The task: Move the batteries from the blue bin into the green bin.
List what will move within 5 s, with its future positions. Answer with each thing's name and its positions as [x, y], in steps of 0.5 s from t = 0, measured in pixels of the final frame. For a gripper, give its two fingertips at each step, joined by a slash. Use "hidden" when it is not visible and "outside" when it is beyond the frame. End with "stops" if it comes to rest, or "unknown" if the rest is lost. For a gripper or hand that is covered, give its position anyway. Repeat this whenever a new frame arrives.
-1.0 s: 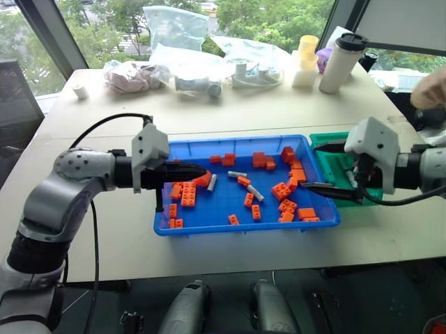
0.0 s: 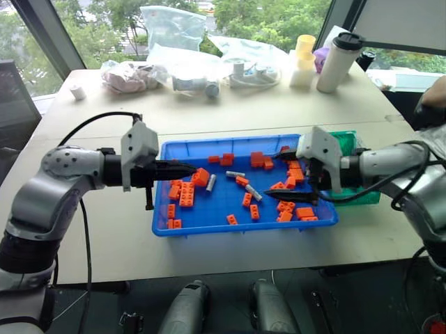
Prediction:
gray battery: [211, 182] [209, 182] [207, 182] [259, 149] [331, 156] [325, 178] hidden hidden hidden [325, 178] hidden
gray battery: [236, 174] hidden hidden [233, 173] [233, 173] [233, 173] [233, 173] [232, 174] [275, 137] [347, 183] hidden
gray battery: [254, 193] [251, 192] [251, 192] [251, 192] [251, 192] [251, 192] [251, 192] [251, 192] [280, 213] stops
small orange brick: [242, 181] hidden hidden [239, 181] [239, 181] [239, 181] [239, 181] [239, 181] [259, 194] stops
left gripper: [197, 168]/[196, 171] [192, 165]/[191, 168] [191, 167]/[190, 170] [192, 167]/[190, 170] [202, 168]/[200, 170] [203, 167]/[202, 170] [203, 167]/[201, 170] [202, 169]/[201, 172] [203, 168]/[202, 170] [209, 167]/[208, 170] [210, 166]/[208, 169]
right gripper: [272, 157]/[263, 192] [231, 168]/[225, 194] [208, 177]/[202, 196] [262, 145]/[250, 161] [340, 143]/[323, 159] [330, 139]/[306, 160] [237, 164]/[222, 186] [228, 170]/[223, 182] [260, 120]/[254, 126] [359, 154]/[341, 170] [302, 151]/[293, 182]

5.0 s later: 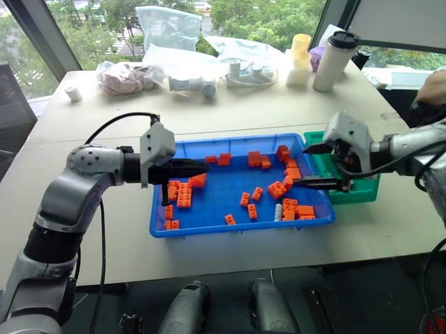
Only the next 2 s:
gray battery: [277, 212] [277, 212] [277, 212] [287, 179] [302, 136]
square orange brick: [277, 190] [277, 190] [283, 191] hidden [291, 191]
right gripper: [302, 151]/[293, 182] [269, 185]/[279, 216] [267, 189]/[282, 219] [281, 165]/[289, 185] [305, 134]/[305, 141]

